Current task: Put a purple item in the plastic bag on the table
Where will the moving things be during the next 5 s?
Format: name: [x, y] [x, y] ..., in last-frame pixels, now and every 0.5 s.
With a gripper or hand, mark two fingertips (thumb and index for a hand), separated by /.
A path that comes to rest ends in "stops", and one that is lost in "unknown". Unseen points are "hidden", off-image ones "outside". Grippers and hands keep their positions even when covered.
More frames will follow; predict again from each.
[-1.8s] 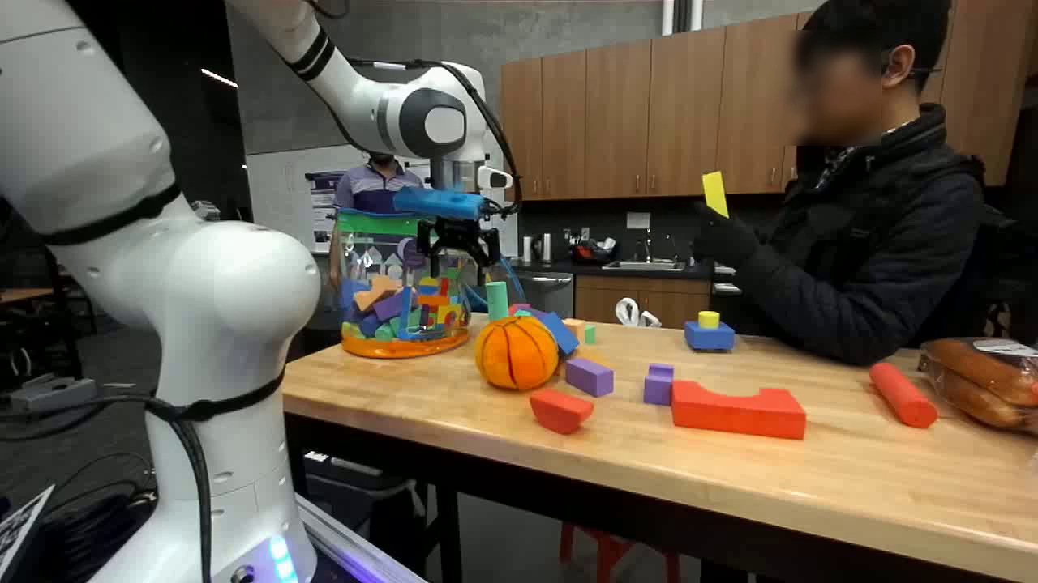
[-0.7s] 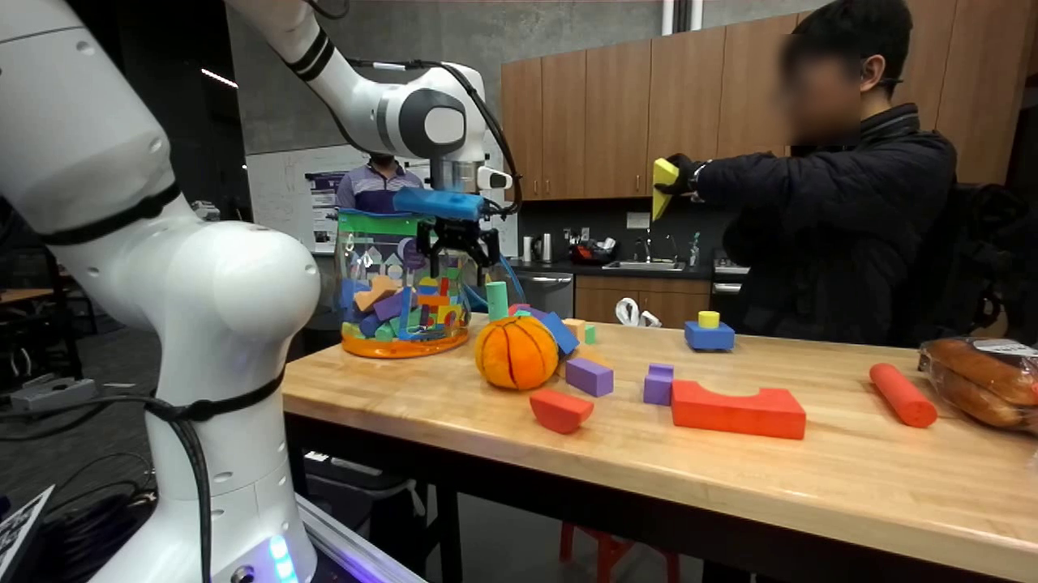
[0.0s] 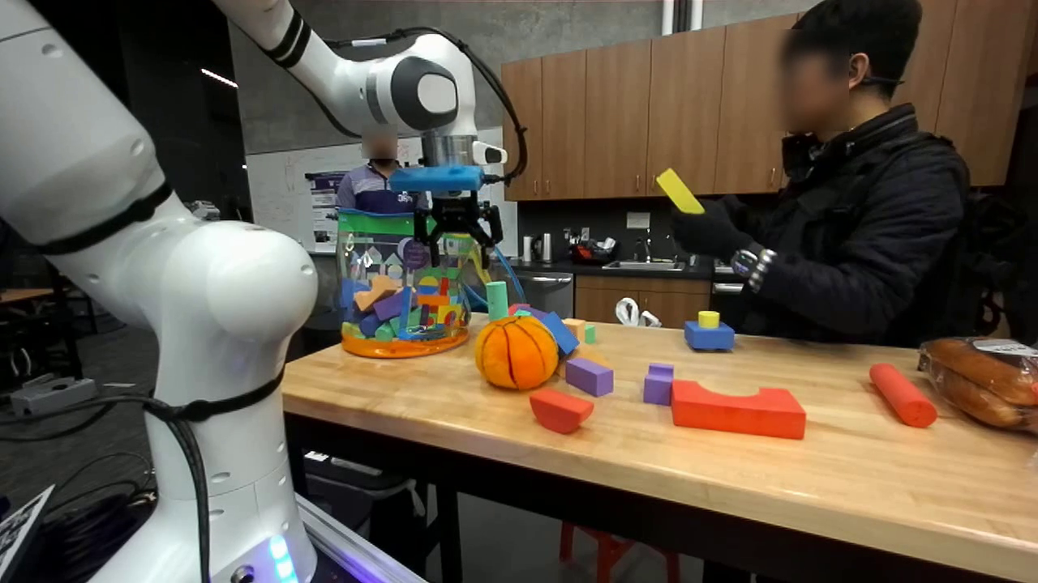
yellow triangular block: [680, 193] [717, 236] [727, 233] [719, 243] [711, 248] [706, 247] [713, 240] [718, 236] [711, 239] stops
gloved hand on the right: [701, 207]/[676, 212] [730, 241]/[701, 241] [737, 242]/[708, 240] [730, 242]/[702, 250] [726, 238]/[696, 255] [725, 235]/[691, 255] [721, 233]/[691, 253] [713, 239]/[688, 258] [711, 243]/[683, 262] stops
gloved hand on the left: [714, 204]/[697, 201] outside outside [720, 240]/[709, 235] [719, 239]/[705, 236] [718, 238]/[701, 236] [710, 241]/[693, 242] [705, 250]/[688, 251] stops
gripper: [484, 271]/[438, 269] [498, 222]/[452, 229] [495, 162]/[453, 181] [457, 160]/[420, 181] [443, 187]/[407, 206] [443, 188]/[407, 206] [434, 193]/[399, 210] [419, 220]/[382, 233] [414, 241]/[376, 250] [438, 220]/[403, 234] [451, 238]/[418, 252]

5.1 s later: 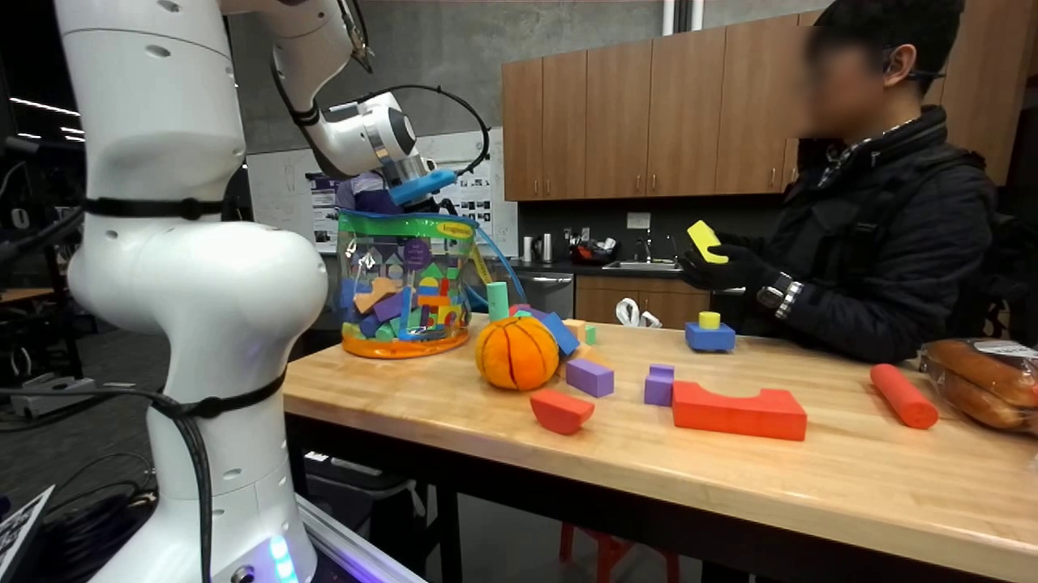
purple foam cube: [405, 291] [405, 291] [405, 291] [405, 291] [405, 291] [405, 291] [405, 291] [405, 290] [412, 279] [416, 237] [413, 196]
yellow triangular block: [707, 243] [707, 243] [706, 240] [706, 235] [711, 234] [715, 234] [718, 233] [717, 233] [697, 238] [654, 287] [628, 355]
gloved hand on the right: [710, 249]/[681, 264] [710, 252]/[682, 264] [709, 250]/[686, 259] [716, 239]/[689, 250] [719, 245]/[695, 252] [721, 250]/[701, 254] [723, 254]/[705, 256] [723, 254]/[704, 256] [701, 256]/[686, 261] [687, 264]/[677, 271] [694, 258]/[683, 269]
gloved hand on the left: [704, 253]/[688, 251] [707, 249]/[690, 248] [720, 236]/[703, 233] [725, 228]/[708, 222] [728, 228]/[707, 220] [730, 227]/[705, 218] [731, 226]/[703, 216] [730, 225]/[701, 215] [712, 227]/[685, 214] [700, 273]/[681, 273] [670, 308]/[647, 316]
gripper: [453, 244]/[420, 259] [456, 261]/[423, 275] [452, 274]/[417, 284] [447, 272]/[411, 279] [444, 276]/[408, 283] [445, 285]/[409, 293] [450, 292]/[414, 301] [446, 296]/[420, 303] [440, 294]/[424, 299] [432, 254]/[416, 259] [427, 215]/[411, 222]

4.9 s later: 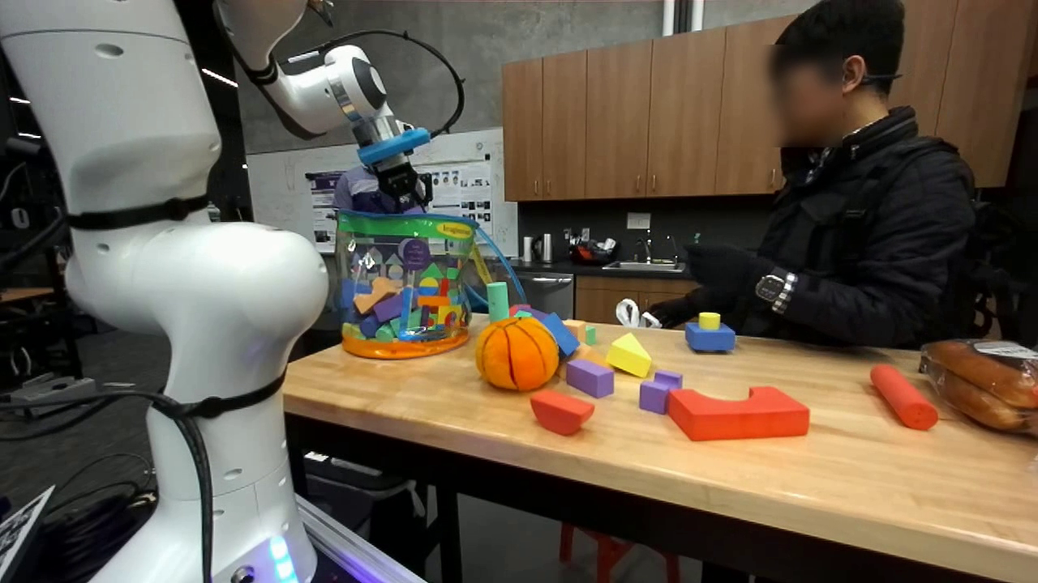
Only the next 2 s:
purple foam cube: [410, 199] [421, 187] [441, 176] [471, 178] [474, 206]
gloved hand on the right: [693, 246]/[683, 258] [699, 292]/[683, 300] [701, 306]/[683, 313] [701, 306]/[683, 313] [708, 308]/[693, 314]
gripper: [427, 224]/[411, 231] [433, 193]/[418, 202] [454, 180]/[439, 189] [487, 179]/[471, 189] [490, 208]/[474, 215]

